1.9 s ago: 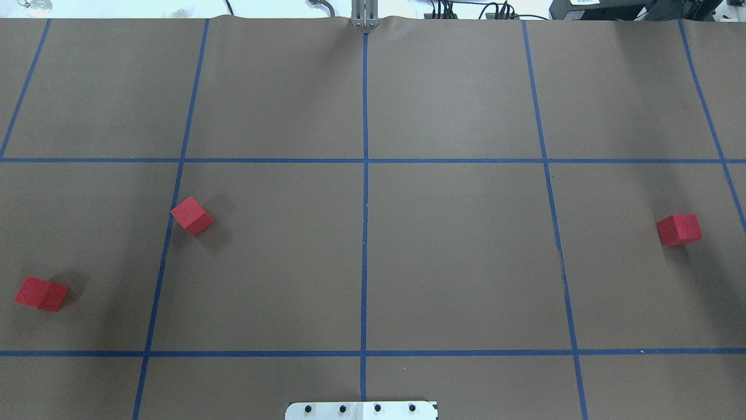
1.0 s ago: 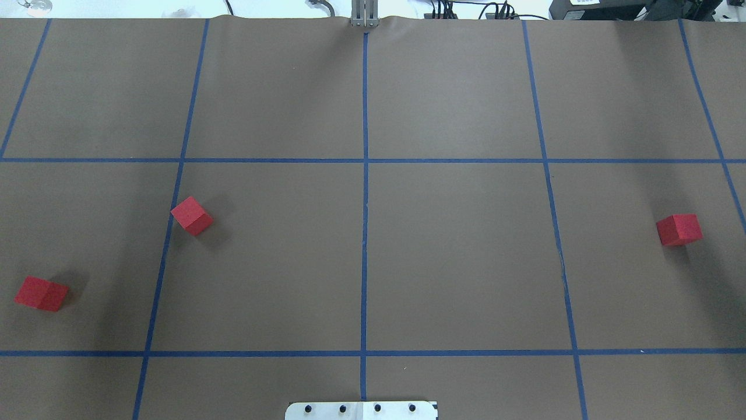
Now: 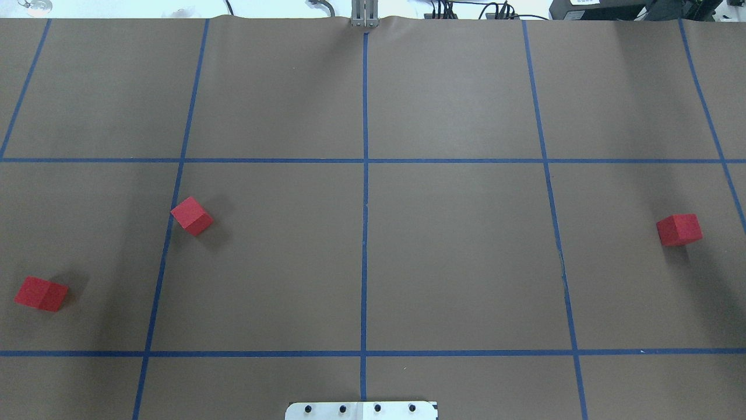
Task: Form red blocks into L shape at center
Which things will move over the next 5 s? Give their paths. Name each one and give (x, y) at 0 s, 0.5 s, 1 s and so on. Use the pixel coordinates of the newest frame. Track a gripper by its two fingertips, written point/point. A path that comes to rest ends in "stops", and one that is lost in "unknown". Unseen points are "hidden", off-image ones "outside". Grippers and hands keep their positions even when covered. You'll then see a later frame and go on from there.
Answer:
red block: (678, 230) (678, 230) (678, 230) (678, 230) (678, 230) (682, 231) (637, 197) (503, 189) (405, 183) (373, 186) (366, 193)
robot's right gripper: outside (691, 186)/(732, 179) (680, 200)/(721, 196) (676, 212)/(717, 208) (669, 223)/(710, 219) (670, 231)/(696, 228) (628, 198)/(652, 197) (488, 185)/(513, 185) (384, 180)/(408, 183) (354, 186)/(377, 191) (352, 194)/(375, 196)

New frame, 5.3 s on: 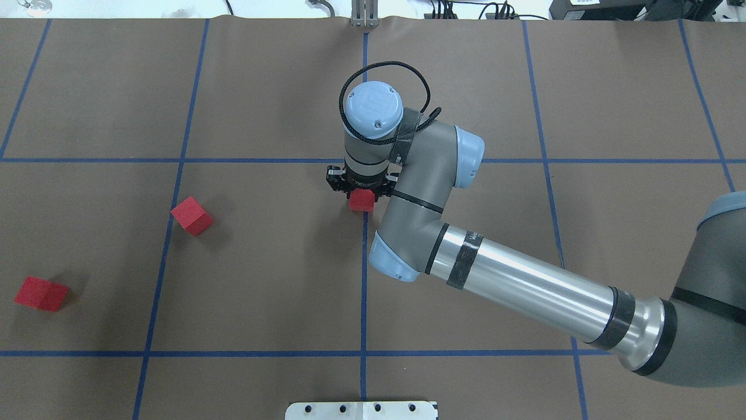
robot's left gripper: outside outside outside outside outside outside (69, 180)/(109, 161) (145, 209)/(184, 184) (166, 229)/(206, 203) (171, 229)/(209, 205) (179, 227)/(208, 208)
robot's right gripper: (353, 196)/(376, 198) (354, 197)/(377, 199) (355, 198)/(378, 199) (348, 195)/(384, 197) (361, 176)/(404, 181) (451, 154)/(495, 158) (532, 136)/(576, 137) (563, 136)/(607, 137) (569, 138)/(613, 138) stops

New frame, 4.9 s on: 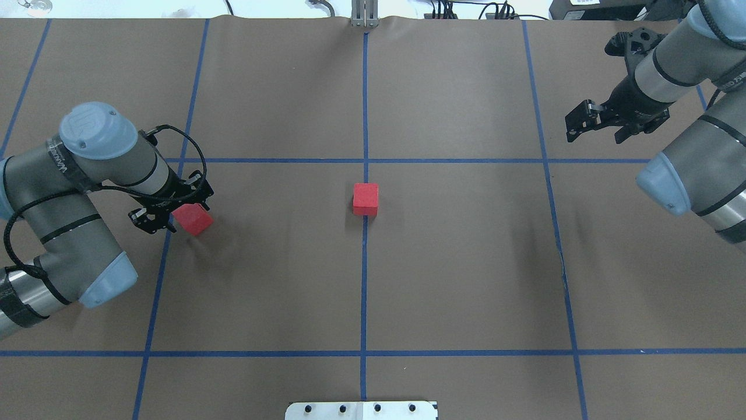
red block: (192, 216) (219, 205) (289, 170) (313, 171) (337, 171) (360, 172) (363, 177) (365, 180) stops
robot's left gripper: (175, 228)/(207, 207) (210, 212)/(232, 199) (278, 171)/(304, 171) (320, 151)/(344, 154) (342, 164)/(366, 166) (349, 172)/(372, 174) (354, 177)/(377, 178) (354, 180)/(377, 181) stops

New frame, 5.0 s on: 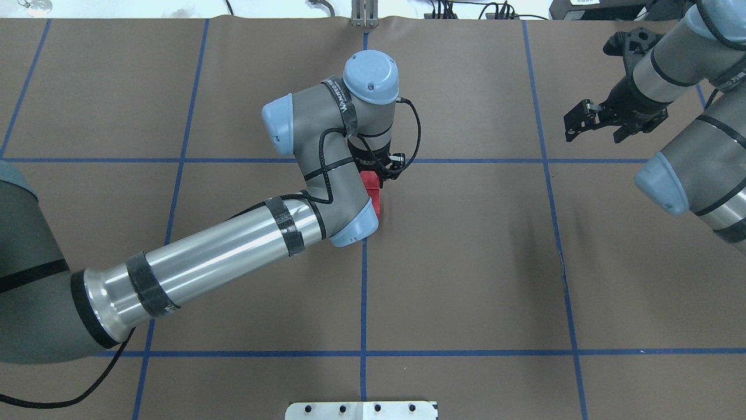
red block: hidden hidden hidden hidden (42, 294) (42, 294) (42, 294) (42, 294) (43, 297) (68, 273) (127, 206)
robot's left gripper: (356, 184)/(379, 185) (345, 170)/(386, 171) (299, 169)/(342, 173) (166, 207)/(211, 215) (42, 240)/(84, 254) (9, 265)/(48, 280) (13, 269)/(51, 283) (21, 269)/(58, 283) (30, 283)/(57, 293) (60, 281)/(81, 286) (110, 201)/(137, 196)

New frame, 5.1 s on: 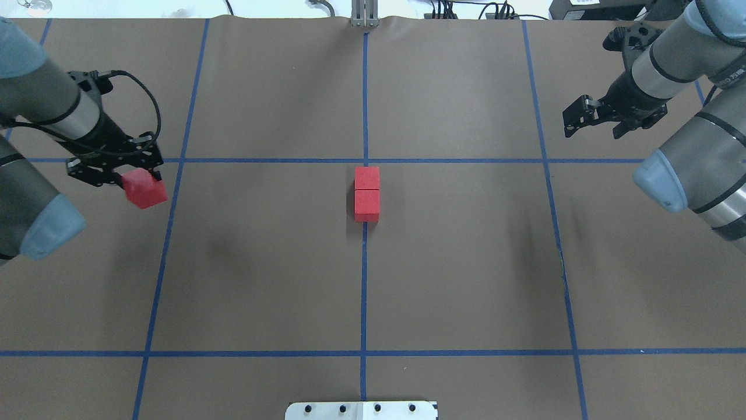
red block: (143, 188) (249, 167) (301, 163) (322, 173) (333, 177) (336, 176) (338, 174) (340, 176) stops
robot's left gripper: (132, 189)/(159, 181) (235, 174)/(255, 156) (290, 173)/(299, 152) (315, 186)/(318, 164) (327, 189)/(328, 167) (330, 188)/(330, 167) (332, 186)/(332, 164) (334, 188)/(334, 167) stops

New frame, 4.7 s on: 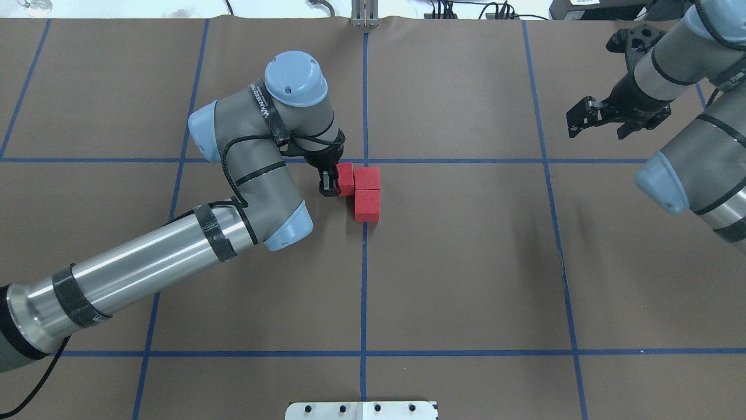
robot's left gripper: (336, 192)/(336, 170) (336, 192)/(336, 170) (336, 192)/(336, 170) (336, 192)/(336, 171) (338, 194)/(338, 172) (339, 202)/(339, 165) (338, 194)/(340, 156) (269, 202)/(287, 160) (100, 212)/(142, 182) outside outside
robot's right gripper: (572, 134)/(617, 135) (571, 134)/(617, 135) (571, 133)/(616, 134) (571, 133)/(616, 134) (571, 133)/(616, 134) (571, 133)/(616, 134) (570, 133)/(615, 133) (578, 127)/(623, 128) (623, 107)/(670, 111) (725, 123)/outside outside

